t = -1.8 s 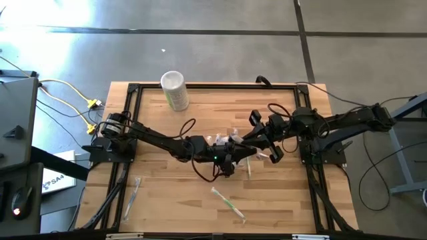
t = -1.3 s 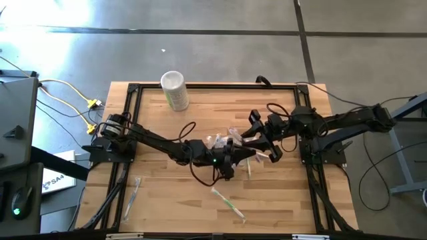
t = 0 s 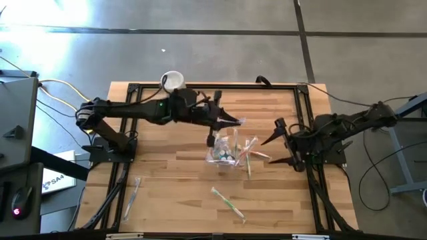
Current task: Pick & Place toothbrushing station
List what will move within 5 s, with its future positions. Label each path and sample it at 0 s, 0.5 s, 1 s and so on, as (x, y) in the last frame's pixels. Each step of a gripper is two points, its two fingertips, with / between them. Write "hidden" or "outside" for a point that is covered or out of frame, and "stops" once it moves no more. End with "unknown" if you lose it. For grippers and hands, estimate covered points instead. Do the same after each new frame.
wrapped orange toothbrush: (240, 125) (238, 151) (242, 149) (242, 149) (242, 150) (241, 151) (245, 150) (259, 152) (264, 153) (257, 151) (247, 149)
robot's left gripper: (241, 125)/(241, 126) (242, 147)/(242, 147) (245, 148)/(245, 148) (245, 148)/(245, 150) (245, 149)/(245, 151) (244, 153)/(243, 154) (246, 149)/(242, 160) (243, 125)/(243, 140) (218, 104)/(221, 116) (204, 111)/(207, 123) (200, 115)/(204, 126)
robot's right gripper: (268, 162)/(261, 146) (247, 158)/(246, 141) (238, 156)/(239, 139) (238, 148)/(238, 146) (238, 147)/(238, 146) (238, 147)/(238, 146) (240, 144)/(240, 143) (258, 152)/(258, 151) (267, 154)/(267, 153) (256, 154)/(256, 153) (246, 149)/(246, 148)

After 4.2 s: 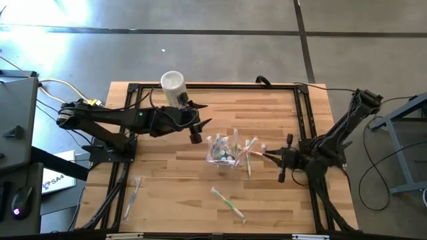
wrapped orange toothbrush: (263, 152) (253, 150) (244, 149) (239, 148) (237, 147) (240, 144) (243, 142) stops
robot's left gripper: (209, 106)/(213, 118) (202, 115)/(205, 125) (201, 117)/(205, 127) stops
robot's right gripper: (263, 154)/(263, 153) (253, 150)/(252, 150) (242, 151)/(242, 150) (237, 151)/(237, 151) (238, 152)/(238, 150) (238, 153)/(237, 148) (241, 155)/(239, 147) (248, 154)/(245, 146) (253, 155)/(252, 147) (261, 151)/(263, 143) (257, 154)/(258, 147)

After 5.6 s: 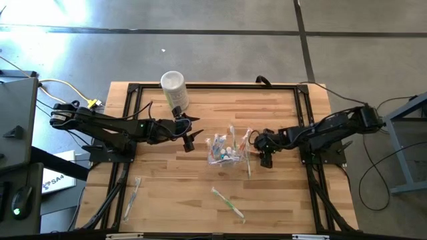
wrapped pink toothbrush: (254, 153) (256, 148) (258, 140) (260, 131) (261, 126) (256, 139) (247, 147) (241, 147) (240, 147) (240, 149) (231, 157)
wrapped green toothbrush: (248, 160) (249, 155) (250, 152) stops
robot's left gripper: (200, 119)/(204, 130) (200, 121)/(203, 132) (202, 126)/(204, 137) (203, 126)/(205, 136) (207, 131)/(208, 142) (213, 134)/(213, 146) (224, 139)/(223, 151) (237, 141)/(235, 154) (245, 146)/(242, 159) (243, 153)/(243, 154) (236, 164)/(236, 164)
robot's right gripper: (257, 156)/(258, 149) (262, 147)/(262, 146) (269, 139)/(269, 138) (269, 131)/(270, 130) (264, 128)/(265, 127) (258, 140)/(258, 139) (250, 148)/(250, 147) (242, 149)/(242, 148) (242, 149)/(242, 148) (242, 150)/(242, 149) (247, 149)/(249, 140)

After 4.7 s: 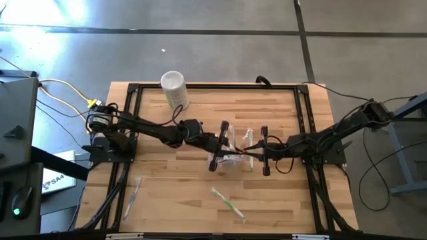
wrapped pink toothbrush: (240, 151) (226, 161) (222, 150) (219, 145) (216, 145) stops
robot's left gripper: (243, 155)/(243, 156) (225, 165)/(224, 166) (227, 156)/(227, 156) (222, 150)/(222, 150) (216, 151)/(216, 152) (213, 154)/(213, 155) (213, 153)/(213, 155) (215, 155)/(215, 156) stops
robot's right gripper: (242, 151)/(242, 150) (252, 147)/(256, 134) stops

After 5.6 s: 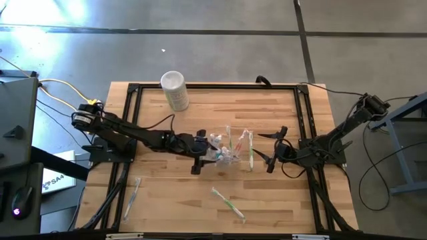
wrapped blue toothbrush: (132, 199) (132, 199) (132, 199) (132, 199) (132, 199) (132, 199) (133, 199) (133, 199) (141, 189) (165, 159) (186, 147)
robot's left gripper: (218, 150)/(216, 162) (211, 151)/(209, 163) (182, 155)/(184, 167) (157, 166)/(165, 173) (139, 178)/(148, 184) (129, 184)/(139, 188) (127, 186)/(137, 190) (133, 189)/(138, 191) (145, 181)/(145, 182) (166, 151)/(166, 151) (192, 141)/(192, 141)

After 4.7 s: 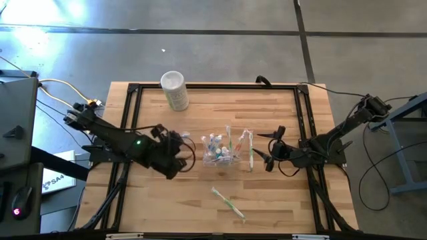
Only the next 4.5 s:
wrapped blue toothbrush: (175, 147) (192, 145) (208, 145) (213, 146) (209, 147) (207, 149) (212, 148) stops
robot's left gripper: (180, 141)/(180, 141) (198, 140)/(198, 140) (215, 141)/(215, 141) (216, 148)/(216, 148) (212, 149)/(212, 149) (209, 150)/(209, 150) (213, 152)/(213, 152) (212, 152)/(213, 154) (212, 146)/(214, 154) (210, 145)/(211, 152)

